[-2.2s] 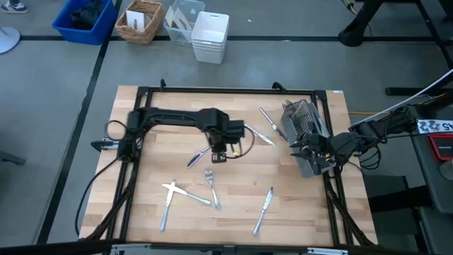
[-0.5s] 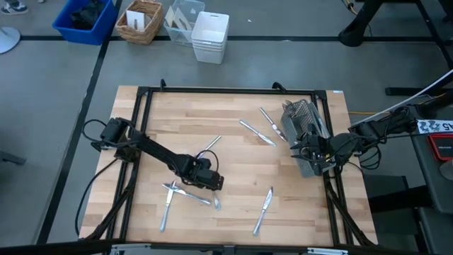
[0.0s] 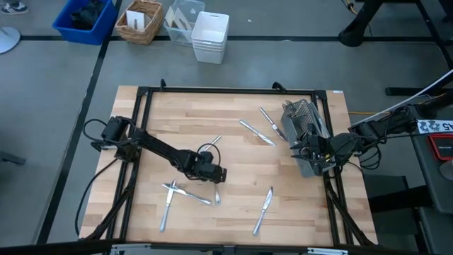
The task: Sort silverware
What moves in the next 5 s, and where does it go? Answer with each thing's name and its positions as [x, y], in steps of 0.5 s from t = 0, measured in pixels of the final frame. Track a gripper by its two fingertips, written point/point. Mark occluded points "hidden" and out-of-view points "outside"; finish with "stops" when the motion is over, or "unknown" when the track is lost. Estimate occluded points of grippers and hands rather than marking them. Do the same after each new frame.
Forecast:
silver fork: [215, 184] [217, 180] [224, 174] [241, 163] [259, 151] [276, 140] [279, 142] [279, 142] [280, 139] [285, 128] [286, 122]
robot's left gripper: [213, 176]/[217, 176] [215, 173]/[219, 173] [227, 167]/[227, 167] [253, 144]/[253, 144] [259, 125]/[259, 125] [279, 140]/[279, 140] [282, 142]/[282, 142] [282, 144]/[282, 144] [282, 141]/[283, 142] [278, 135]/[280, 143] [275, 140]/[277, 146]
robot's right gripper: [291, 157]/[290, 149] [291, 157]/[290, 149] [291, 156]/[290, 149] [289, 142]/[290, 135] [288, 127]/[291, 121] [286, 132]/[288, 125] [285, 143]/[286, 136] [278, 147]/[278, 139] [277, 141]/[278, 139] [286, 120]/[286, 120] [288, 110]/[288, 110]

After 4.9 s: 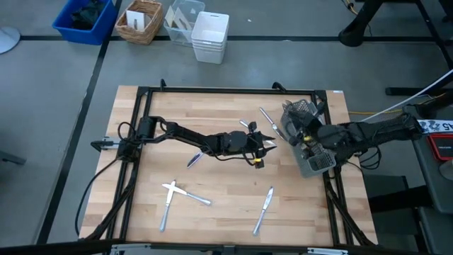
silver fork: [286, 123] [287, 119] [289, 115] [290, 112] stops
robot's left gripper: [275, 140]/[277, 146] [275, 140]/[276, 147] [275, 140]/[276, 147] [275, 140]/[276, 147] [274, 140]/[276, 147] [274, 140]/[276, 147] [267, 139]/[268, 146] [227, 137]/[229, 143] [204, 143]/[207, 148] [203, 145]/[207, 150] [204, 148]/[206, 149]
robot's right gripper: [289, 112]/[289, 112] [291, 101]/[291, 101] [290, 95]/[291, 95] [290, 98]/[290, 98] [291, 99]/[291, 99] [290, 100]/[294, 97] [299, 101]/[304, 97] [297, 108]/[300, 104] [294, 116]/[296, 111] stops

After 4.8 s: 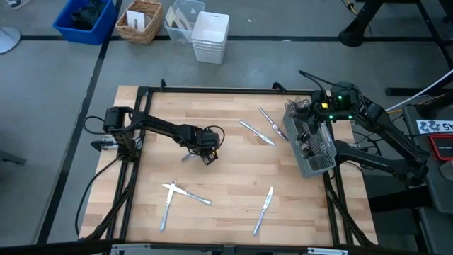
silver table knife: [200, 149] [210, 152] [219, 155] [234, 154] [237, 153] [238, 153] [238, 153] [239, 155] [239, 155] [241, 153] [255, 149]
robot's left gripper: [202, 146]/[206, 150] [206, 148]/[207, 149] [221, 153]/[221, 154] [236, 153]/[237, 154] [243, 149]/[243, 150] [243, 149]/[243, 150] [243, 149]/[243, 150] [244, 152]/[244, 153] [244, 152]/[244, 153] [244, 152]/[244, 153] [244, 146]/[244, 150]
robot's right gripper: [294, 116]/[296, 111] [294, 116]/[296, 111] [294, 115]/[296, 111] [291, 122]/[292, 117] [274, 140]/[271, 132] [254, 142]/[252, 135] [252, 143]/[250, 137] [252, 144]/[250, 138] [252, 146]/[251, 145] [253, 148]/[253, 146] [256, 149]/[256, 148]

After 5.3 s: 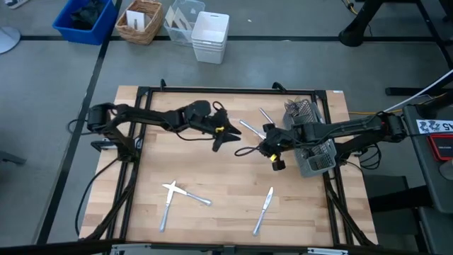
silver table knife: [265, 147] [260, 140] [250, 136] [241, 134] [231, 135] [225, 136] [230, 135] [242, 132] [253, 130] [272, 126] [290, 123]
robot's left gripper: [242, 134]/[241, 139] [219, 133]/[219, 138] [213, 145]/[213, 151] [210, 130]/[211, 136] [213, 131]/[214, 138] [216, 131]/[216, 139] [218, 134]/[218, 135] [218, 134]/[218, 134] [231, 132]/[231, 132] [273, 123]/[273, 123] [290, 123]/[290, 123]
robot's right gripper: [259, 151]/[259, 150] [257, 141]/[257, 139] [245, 135]/[246, 133] [239, 131]/[240, 129] [237, 137]/[237, 135] [237, 137]/[237, 136] [237, 138]/[237, 136] [237, 139]/[237, 135] [254, 125]/[255, 118] [265, 127]/[265, 120] [265, 128]/[266, 121]

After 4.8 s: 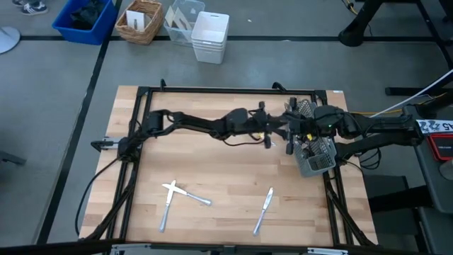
robot's left gripper: [287, 122]/[287, 122] [292, 124]/[292, 124] [290, 122]/[290, 122] [290, 121]/[290, 121] [289, 118]/[291, 121] [278, 122]/[279, 126] [219, 150]/[221, 154] [177, 188]/[181, 191] [171, 209]/[175, 211] [166, 207]/[170, 209] [165, 205]/[169, 207]
robot's right gripper: [265, 127]/[266, 121] [265, 128]/[266, 121] [265, 128]/[265, 122] [265, 128]/[265, 122] [265, 128]/[265, 122] [265, 129]/[266, 123] [267, 137]/[266, 130] stops

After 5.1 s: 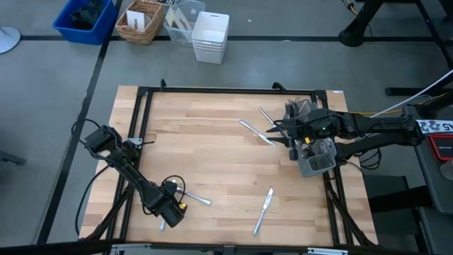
silver table knife: [168, 205] [169, 205] [171, 204] [180, 199] [198, 190] [220, 181] [242, 159] [253, 135] [255, 125] stops
robot's left gripper: [166, 205]/[171, 206] [168, 204]/[169, 205] [171, 202]/[172, 203] [180, 198]/[181, 198] [197, 192]/[198, 192] [220, 181]/[221, 182] [242, 163]/[242, 164] [254, 131]/[254, 132] [256, 123]/[257, 124] stops
robot's right gripper: [267, 138]/[267, 132] [267, 139]/[267, 132] [268, 139]/[267, 133] [266, 144]/[265, 138] [257, 155]/[255, 149] [257, 150]/[256, 145] [271, 136]/[272, 130] [275, 126]/[277, 121] [267, 125]/[269, 120] [256, 119]/[259, 114] [253, 116]/[256, 111]

